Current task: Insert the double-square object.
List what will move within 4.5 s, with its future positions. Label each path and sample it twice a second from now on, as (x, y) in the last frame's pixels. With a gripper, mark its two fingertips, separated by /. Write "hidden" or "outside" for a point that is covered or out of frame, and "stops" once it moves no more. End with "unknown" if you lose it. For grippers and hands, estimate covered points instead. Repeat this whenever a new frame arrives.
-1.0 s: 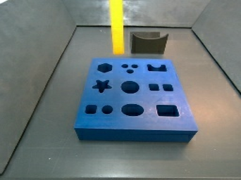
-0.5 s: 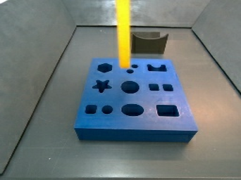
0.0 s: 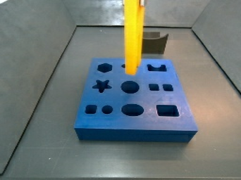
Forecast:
yellow double-square peg: (134, 33) (145, 40) (157, 42) (164, 43) (162, 42) (165, 44) (167, 45) (171, 54) (173, 59) (171, 64)
gripper: (145, 4)/(124, 4) (156, 17)/(138, 14) (169, 21)/(152, 18) (174, 22)/(161, 18) (167, 25)/(159, 18) (172, 28)/(166, 19) (170, 31)/(167, 21) (177, 41)/(174, 32) (180, 43)/(177, 34) (173, 61)/(170, 51)

